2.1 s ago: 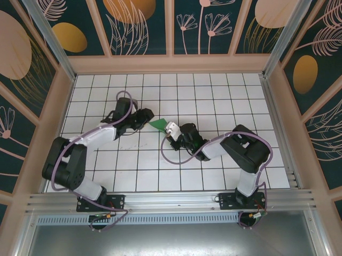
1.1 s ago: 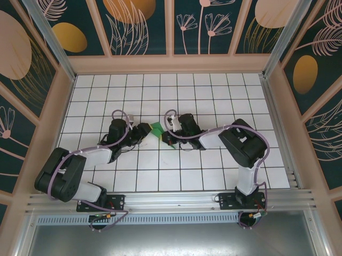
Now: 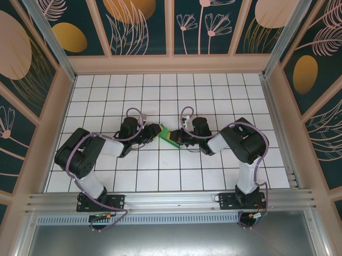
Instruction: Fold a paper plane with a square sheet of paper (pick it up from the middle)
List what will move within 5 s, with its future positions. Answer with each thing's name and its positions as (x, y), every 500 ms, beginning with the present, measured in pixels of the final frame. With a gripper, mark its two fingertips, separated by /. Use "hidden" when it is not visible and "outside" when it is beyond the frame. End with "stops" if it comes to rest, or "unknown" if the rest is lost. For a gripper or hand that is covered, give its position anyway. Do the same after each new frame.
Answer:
robot's right gripper: (167, 136)/(167, 136) (168, 138)/(169, 138) (167, 139)/(169, 140) (168, 139)/(172, 139) (171, 139)/(176, 137) (170, 142)/(174, 139) (169, 143)/(172, 140) (170, 143)/(171, 142) stops

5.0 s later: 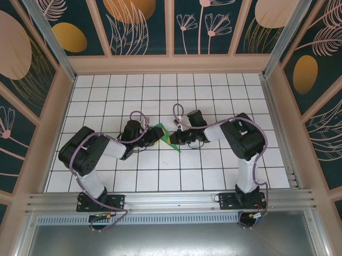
robot's right gripper: (168, 142)/(168, 142) (168, 142)/(168, 142) (167, 142)/(167, 142) (169, 142)/(171, 142) (170, 142)/(172, 142) (172, 144)/(172, 144) (172, 144)/(172, 144) (172, 143)/(172, 144) (175, 146)/(176, 146) (175, 145)/(177, 145) (174, 143)/(174, 143)

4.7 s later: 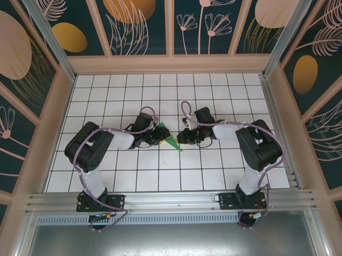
robot's left gripper: (166, 138)/(170, 135) (166, 138)/(169, 136) (166, 138)/(169, 136) (166, 138)/(167, 137) (165, 138)/(167, 138) (166, 138)/(167, 138) (166, 138)/(167, 137) (162, 129)/(166, 128) (161, 132)/(165, 130) (152, 127)/(156, 125) (143, 120)/(146, 118)
robot's right gripper: (177, 141)/(179, 142) (172, 143)/(172, 143) (174, 145)/(174, 145) (176, 148)/(176, 148) (180, 151)/(180, 151) (177, 145)/(178, 145) (173, 144)/(173, 144) stops

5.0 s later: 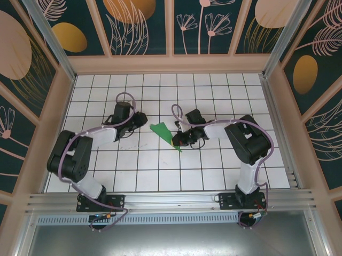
green folded paper: (165, 134) (165, 134) (165, 133) (165, 131) (165, 131) (165, 131) (166, 130) (166, 130) (166, 131) (169, 130) (174, 126)
robot's left gripper: (143, 119)/(146, 118) (161, 129)/(161, 129) (161, 131)/(161, 131) (161, 129)/(161, 129) (160, 129)/(161, 129) (161, 128)/(161, 128) (157, 118)/(167, 114) (158, 124)/(171, 119) (158, 127)/(167, 124) (156, 132)/(162, 129) (160, 125)/(160, 125)
robot's right gripper: (173, 145)/(173, 145) (172, 144)/(173, 144) (169, 139)/(169, 139) (166, 138)/(167, 138) (172, 146)/(172, 146) (179, 150)/(179, 150) (186, 127)/(195, 127) (194, 124)/(206, 126) (195, 125)/(209, 127) stops

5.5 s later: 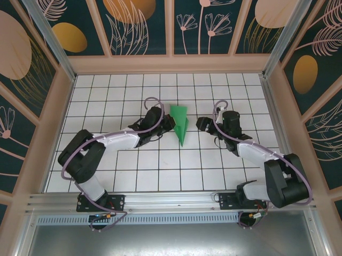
green folded paper: (180, 123) (178, 135) (176, 136) (176, 135) (176, 135) (176, 136) (177, 137) (178, 136) (181, 134) (182, 133) (183, 124)
robot's left gripper: (173, 122)/(173, 121) (172, 134)/(172, 134) (170, 136)/(170, 136) (170, 136)/(170, 135) (170, 136)/(170, 135) (170, 136)/(170, 136) (171, 137)/(171, 136) (165, 135)/(170, 132) (148, 136)/(162, 127) stops
robot's right gripper: (198, 121)/(209, 124) (183, 131)/(189, 132) (175, 136)/(181, 137) (177, 139)/(185, 139) (174, 139)/(185, 139) (174, 142)/(182, 142) (175, 144)/(182, 144) (180, 142)/(182, 142) (184, 136)/(186, 136) (184, 138)/(187, 138) (187, 127)/(188, 127)

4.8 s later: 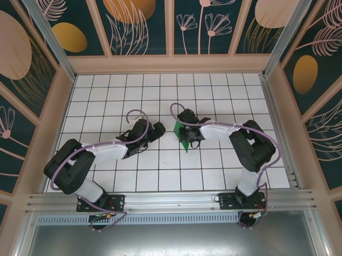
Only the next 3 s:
green folded paper: (182, 133) (185, 110) stops
robot's left gripper: (147, 137)/(161, 128) (145, 138)/(160, 130) (145, 138)/(159, 129) (123, 111)/(138, 101) (84, 129)/(102, 118) (82, 131)/(100, 123) (89, 121)/(108, 117)
robot's right gripper: (185, 137)/(186, 137) (186, 115)/(188, 115) (186, 116)/(188, 116) (185, 94)/(197, 96) (241, 97)/(259, 107) (240, 112)/(258, 119) (233, 113)/(251, 118)

